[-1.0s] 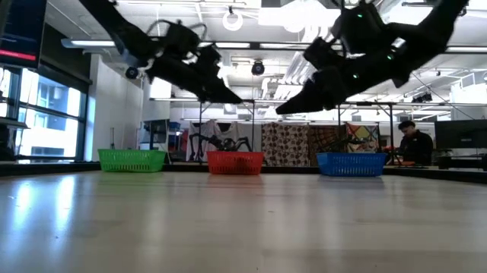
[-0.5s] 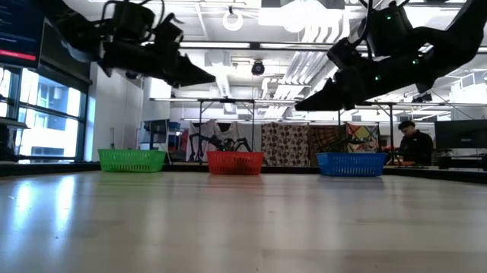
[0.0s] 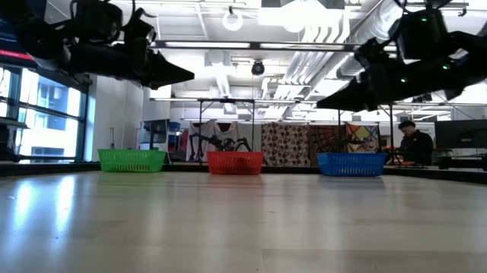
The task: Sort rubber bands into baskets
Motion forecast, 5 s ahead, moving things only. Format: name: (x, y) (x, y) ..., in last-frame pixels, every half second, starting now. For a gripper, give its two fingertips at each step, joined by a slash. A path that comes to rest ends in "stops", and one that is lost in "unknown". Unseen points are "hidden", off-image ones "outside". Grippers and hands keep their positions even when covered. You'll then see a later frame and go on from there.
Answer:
robot's left gripper: (195, 76)/(195, 76) (184, 69)/(184, 69) (183, 73)/(183, 73) (172, 55)/(172, 55) (138, 49)/(138, 49) (131, 56)/(131, 56) (131, 63)/(131, 63) (131, 63)/(131, 63) (131, 63)/(131, 63) (130, 60)/(130, 60) (129, 59)/(129, 59)
robot's right gripper: (315, 105)/(315, 105) (346, 106)/(346, 106) (363, 103)/(363, 103) (373, 80)/(373, 80) (372, 82)/(372, 82) (371, 86)/(371, 86) (370, 91)/(370, 91) stops

